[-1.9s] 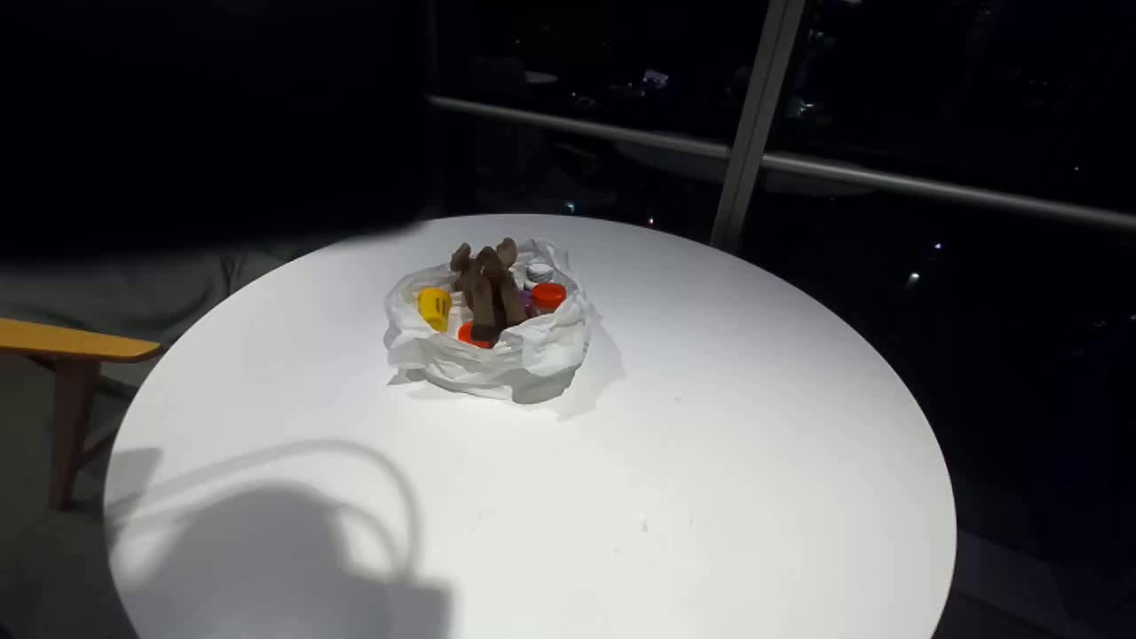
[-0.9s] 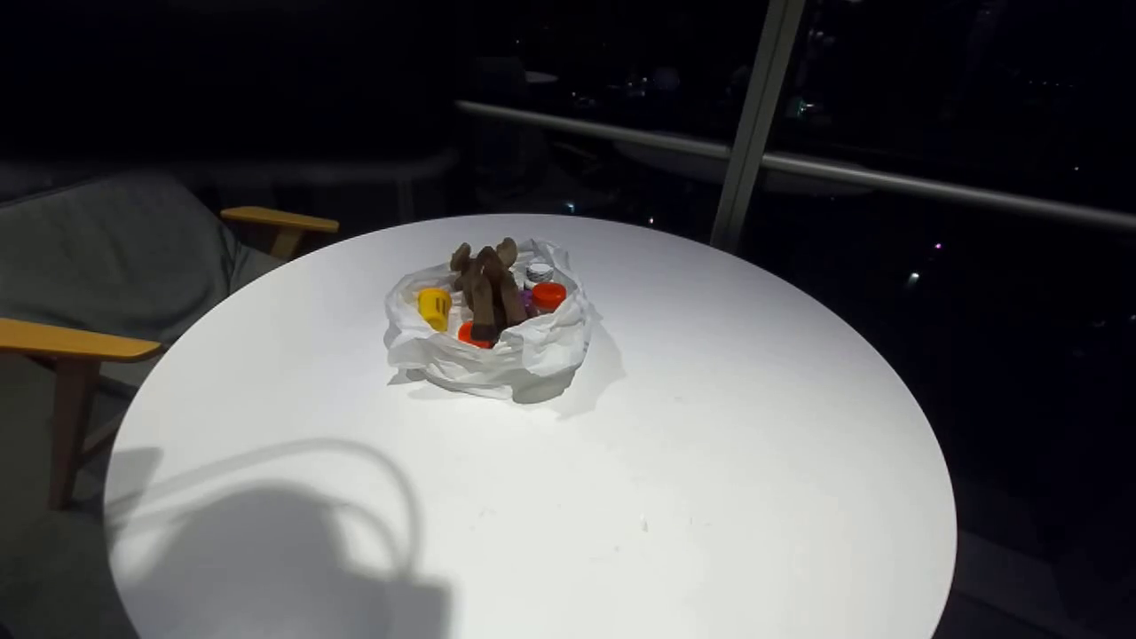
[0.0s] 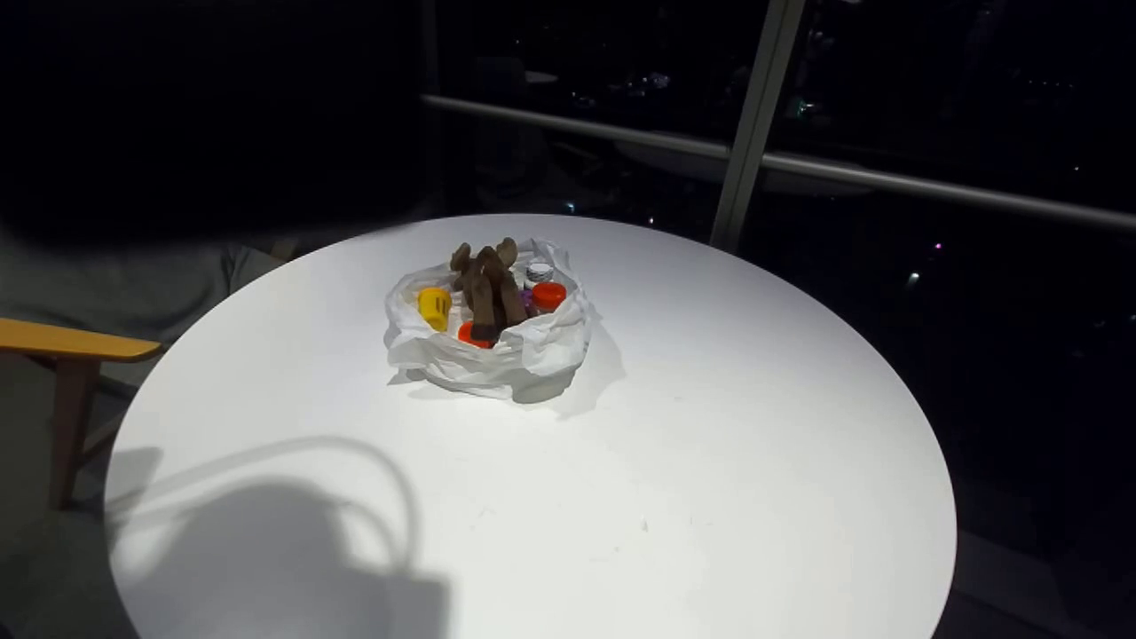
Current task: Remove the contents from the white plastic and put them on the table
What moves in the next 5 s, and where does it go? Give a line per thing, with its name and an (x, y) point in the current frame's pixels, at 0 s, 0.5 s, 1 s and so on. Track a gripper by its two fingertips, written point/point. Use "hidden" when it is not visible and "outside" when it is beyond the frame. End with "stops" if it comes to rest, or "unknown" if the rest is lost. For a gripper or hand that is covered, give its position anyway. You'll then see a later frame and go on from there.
brown plush animal: (492, 295) (492, 295) (492, 295) (492, 295) (492, 295) (492, 295) (492, 295) (490, 298) (487, 275) (491, 238) (524, 302)
gripper: (328, 202)/(99, 184) (295, 250)/(193, 224) (311, 237)/(251, 220) (397, 251)/(339, 238) (476, 252)/(416, 246) (499, 266)/(439, 263) (514, 275)/(463, 276) (509, 286)/(491, 288) (501, 264)/(494, 263) (500, 213)/(493, 211) (527, 283)/(521, 277)

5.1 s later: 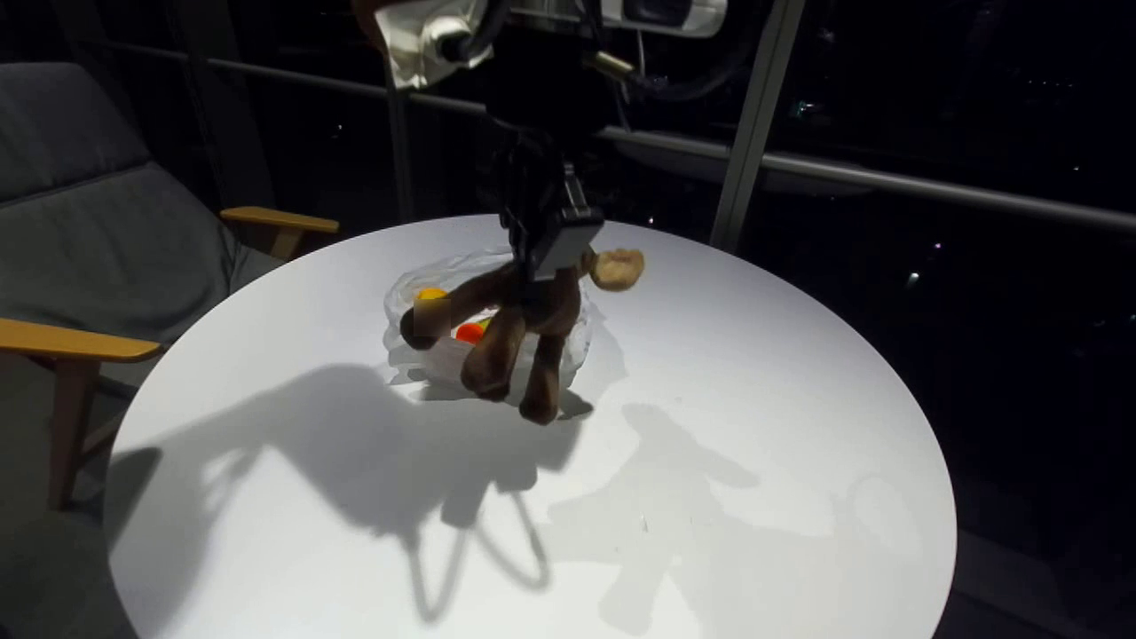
brown plush animal: (529, 314) (576, 437) (593, 497) stops
gripper: (535, 303)/(530, 296) (582, 431)/(577, 418) (603, 445)/(579, 389) (553, 420)/(512, 354) (432, 254)/(390, 216) (428, 260)/(386, 221) (428, 260)/(386, 221) (444, 255)/(405, 218) (452, 248)/(421, 216) (507, 276)/(482, 243) (534, 298)/(509, 266)

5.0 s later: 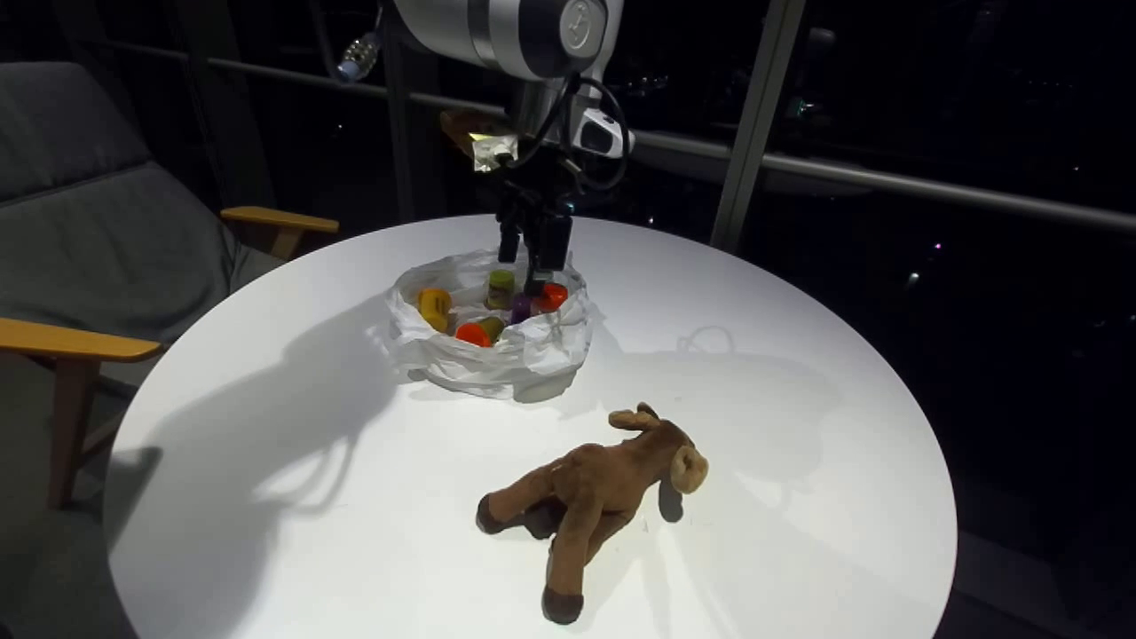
red-capped spice jar: (548, 319) (549, 319) (551, 316) (554, 296) (562, 251) (573, 291) (585, 362) (609, 382) stops
gripper: (534, 298)/(509, 266) (546, 309)/(522, 280) (552, 309)/(540, 293) (554, 289)/(542, 274) (566, 217)/(553, 202) (571, 276)/(560, 257) (584, 351)/(574, 328) (610, 376)/(603, 350) (623, 364)/(611, 322) (593, 244)/(568, 209) (519, 236)/(481, 214)

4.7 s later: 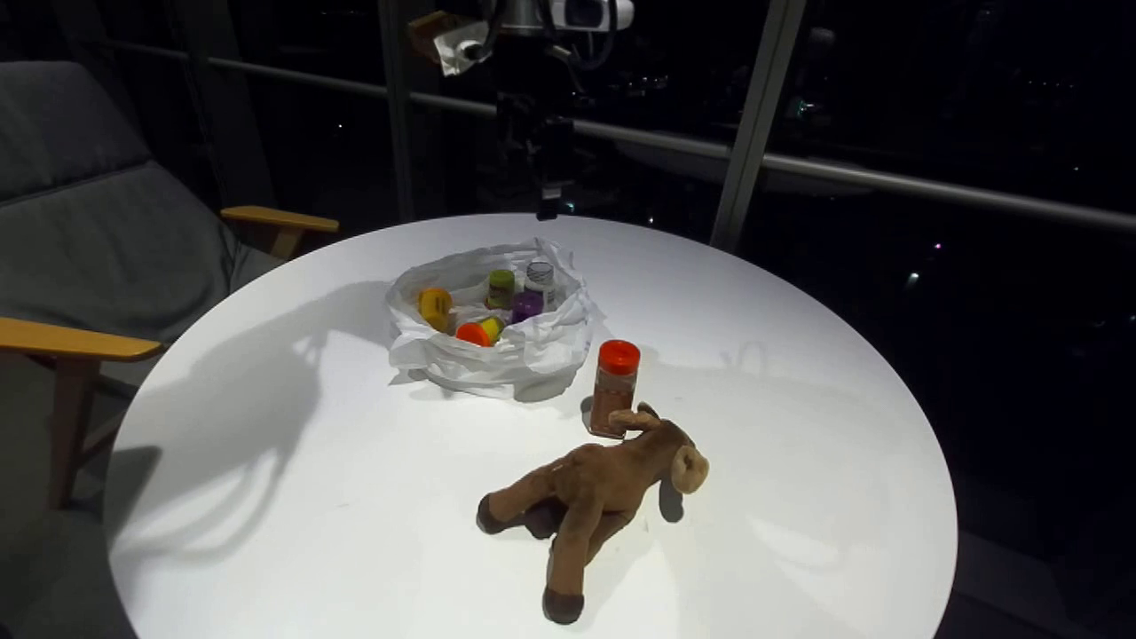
purple plastic cup: (527, 309) (527, 309) (527, 309) (527, 309) (527, 309) (528, 308) (531, 308) (533, 309) (533, 308) (536, 304) (548, 279)
gripper: (549, 219)/(519, 192) (524, 256)/(481, 236) (543, 292)/(496, 274) (546, 308)/(499, 291) (545, 320)/(499, 305) (532, 319)/(513, 314) (539, 319)/(507, 310) (556, 316)/(506, 303) (562, 316)/(515, 303) (551, 316)/(524, 308) (564, 287)/(538, 280)

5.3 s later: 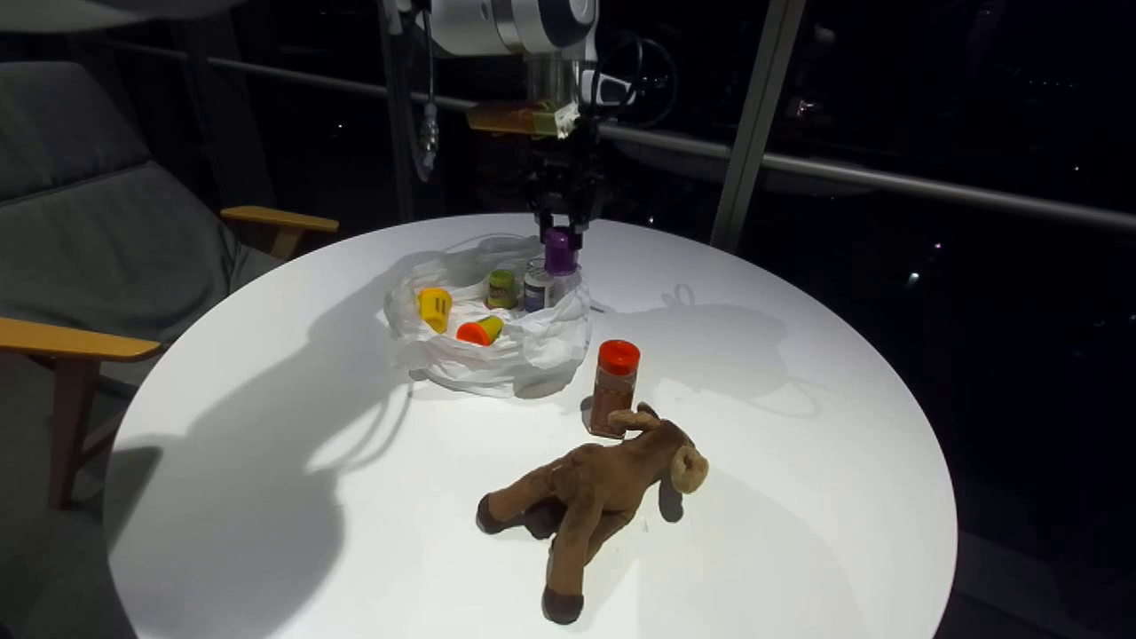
purple plastic cup: (561, 252) (539, 225) (523, 250) (502, 284) (480, 343) (456, 417) (435, 482) (437, 502) stops
gripper: (578, 250)/(551, 244) (554, 222)/(532, 215) (532, 244)/(518, 239) (510, 281)/(500, 275) (488, 337)/(478, 325) (474, 428)/(462, 405) (437, 493)/(423, 451) (496, 441)/(457, 370) (444, 278)/(398, 229) (458, 213)/(415, 179) (456, 214)/(421, 188)

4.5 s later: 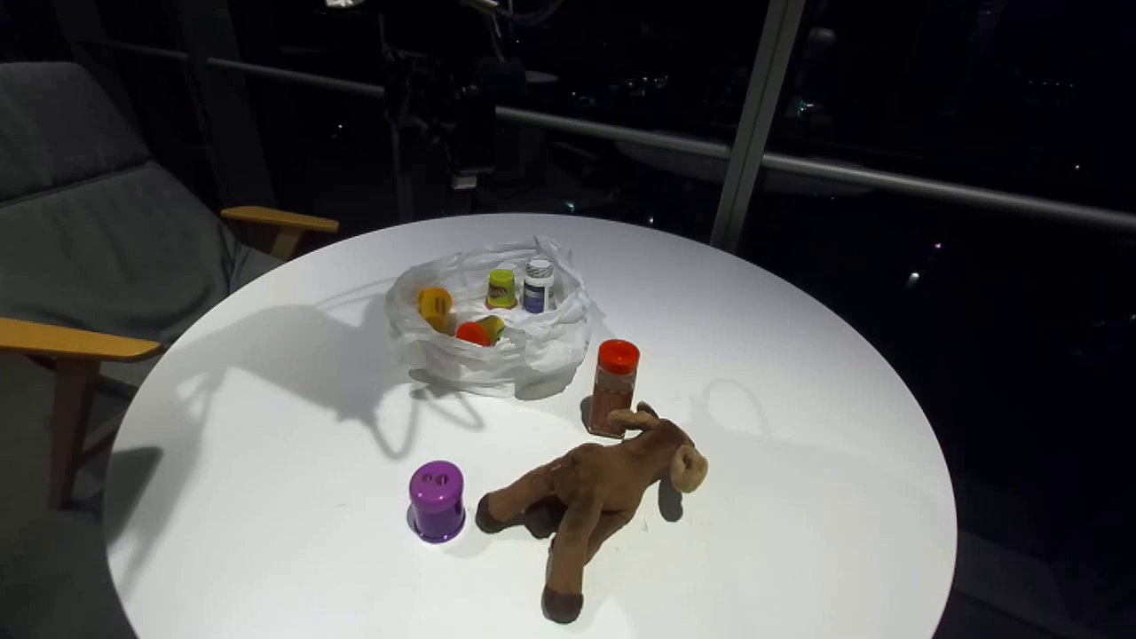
white pill bottle with blue label: (540, 288) (540, 288) (540, 288) (540, 288) (540, 288) (540, 288) (540, 288) (540, 288) (540, 288) (538, 288) (523, 255)
gripper: (459, 213)/(415, 179) (457, 213)/(421, 186) (457, 214)/(422, 189) (468, 225)/(430, 204) (499, 240)/(459, 225) (524, 262)/(491, 244) (545, 270)/(515, 252) (557, 273)/(528, 254) (551, 280)/(532, 268) (547, 280)/(533, 272) (545, 245)/(531, 238)

